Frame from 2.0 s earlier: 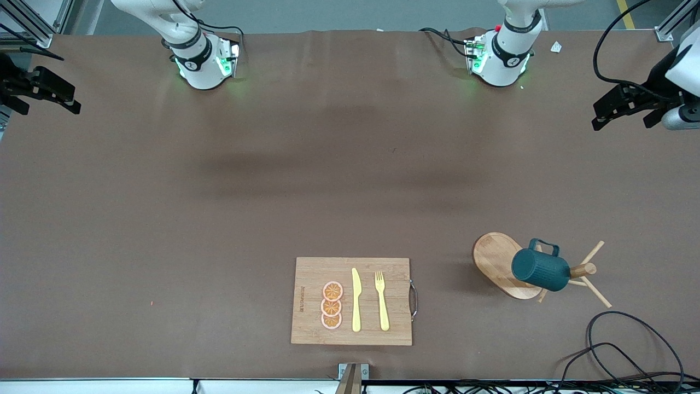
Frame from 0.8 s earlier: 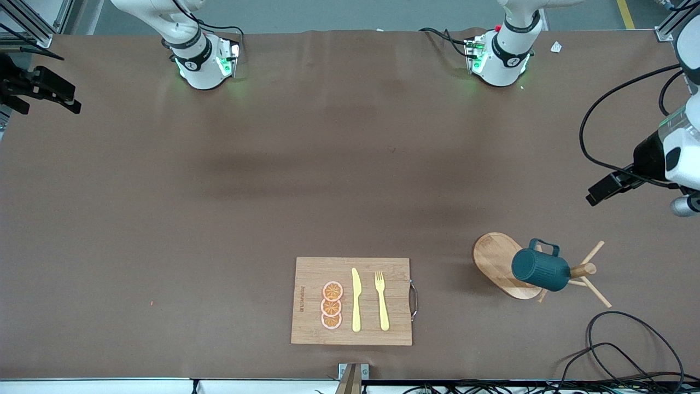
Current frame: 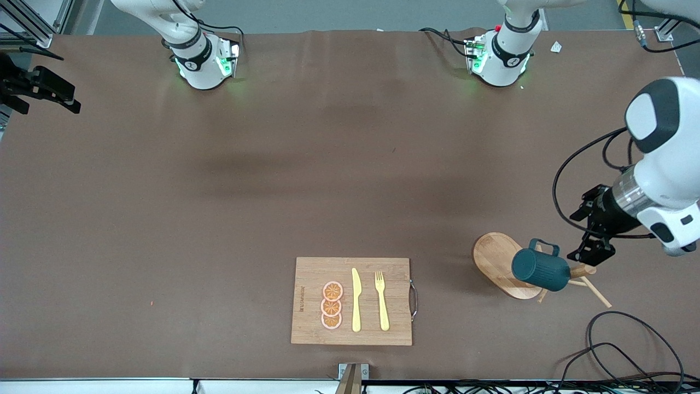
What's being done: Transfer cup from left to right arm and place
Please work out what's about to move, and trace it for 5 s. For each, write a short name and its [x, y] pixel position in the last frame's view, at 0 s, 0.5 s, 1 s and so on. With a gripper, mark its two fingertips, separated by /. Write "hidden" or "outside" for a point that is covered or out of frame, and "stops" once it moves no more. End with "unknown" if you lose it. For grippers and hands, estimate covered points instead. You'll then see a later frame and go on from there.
dark teal mug: [540, 267] [540, 267] [540, 267] [540, 267] [540, 267] [538, 267] [530, 268] [499, 260] [430, 239] [377, 222] [362, 214]
robot's left gripper: [571, 257]/[574, 221] [557, 279]/[552, 242] [551, 282]/[547, 246] [549, 286]/[545, 250] [542, 286]/[538, 251] [539, 286]/[536, 256] [533, 288]/[530, 257] [499, 278]/[502, 248] [413, 246]/[428, 222] [349, 223]/[371, 206] [329, 207]/[353, 197]
robot's right gripper: [30, 110]/[78, 109] [30, 110]/[78, 109] [30, 110]/[78, 109] [30, 110]/[78, 109] [30, 110]/[78, 109] [30, 110]/[78, 109] [29, 110]/[77, 109] [27, 111]/[75, 110] [28, 112]/[76, 111] [54, 140]/[98, 139] [61, 173]/[104, 171]

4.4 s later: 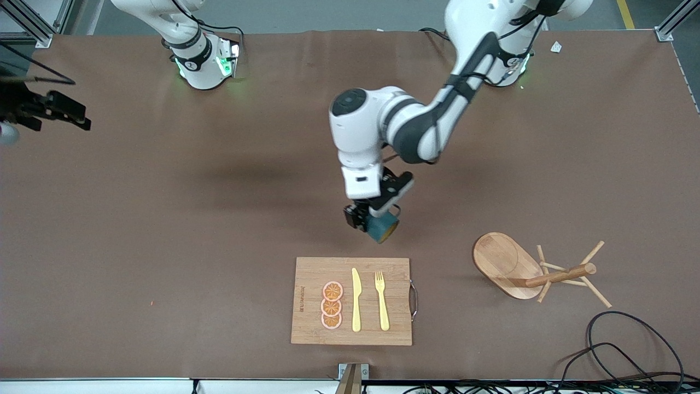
dark teal mug: [381, 224] [366, 216] [352, 208] [339, 201] [335, 194] [332, 188] [329, 183] stops
robot's left gripper: [362, 228]/[382, 210] [331, 210]/[354, 199] [327, 210]/[351, 203] [324, 202]/[348, 196] [322, 197]/[346, 191] [319, 190]/[343, 185] [312, 181]/[339, 176] [304, 165]/[331, 159] [306, 146]/[333, 135] [346, 140]/[374, 125] [403, 151]/[433, 131]
robot's right gripper: [43, 128]/[89, 127] [61, 167]/[104, 166] [76, 180]/[118, 178] [93, 181]/[133, 182] [137, 190]/[174, 197] [176, 200]/[209, 212] [195, 204]/[225, 216] [214, 201]/[242, 215] [236, 197]/[263, 214] [256, 193]/[281, 212] [282, 190]/[305, 210]

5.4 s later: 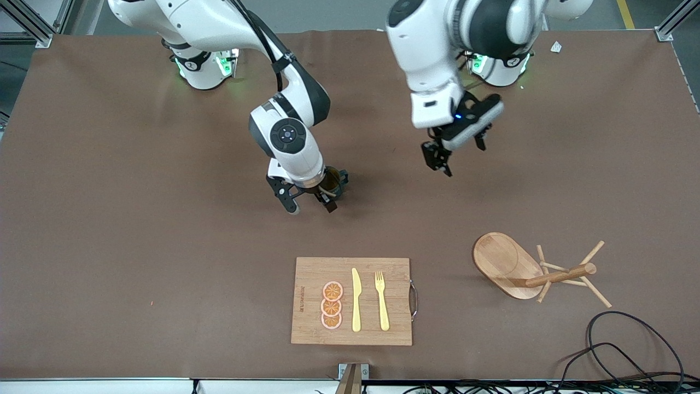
dark teal mug: [329, 183] hidden hidden hidden hidden hidden hidden hidden [160, 224] [158, 211] [159, 206]
robot's left gripper: [450, 174]/[480, 150] [525, 196]/[562, 174] [553, 190]/[597, 178] [587, 169]/[632, 164] [578, 140]/[623, 137] [565, 135]/[611, 134] stops
robot's right gripper: [313, 183]/[330, 206] [320, 184]/[333, 208] [328, 188]/[335, 201] [333, 192]/[334, 193] [322, 193]/[324, 193] [289, 206]/[290, 206] [238, 215]/[239, 214] [183, 223]/[183, 222] [160, 211]/[160, 209] [158, 198]/[158, 196] [158, 194]/[159, 192]

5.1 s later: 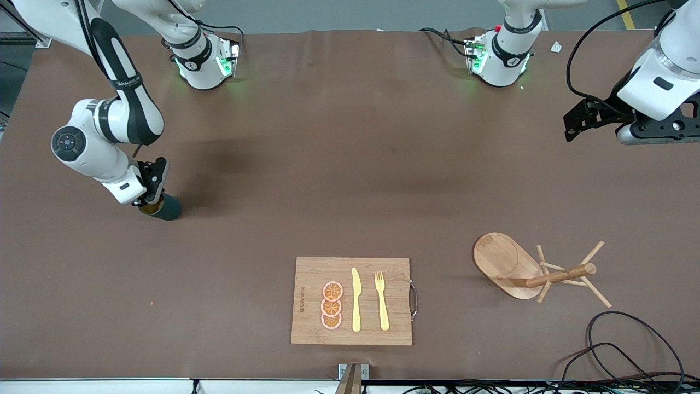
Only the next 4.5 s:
robot's left gripper: [568, 138]/[615, 137] [569, 138]/[615, 137] [573, 139]/[619, 137] [573, 139]/[619, 137] [573, 139]/[620, 137] [574, 139]/[620, 137] [574, 138]/[621, 137] [575, 138]/[622, 137] [583, 136]/[632, 138] [584, 138]/[632, 139]
robot's right gripper: [158, 195]/[159, 191] [151, 197]/[159, 173] [123, 187]/[141, 159] [92, 170]/[127, 152] [48, 143]/[91, 140] [16, 130]/[62, 129] [25, 123]/[71, 122] [32, 102]/[79, 101] [26, 100]/[73, 99] [29, 105]/[74, 103]

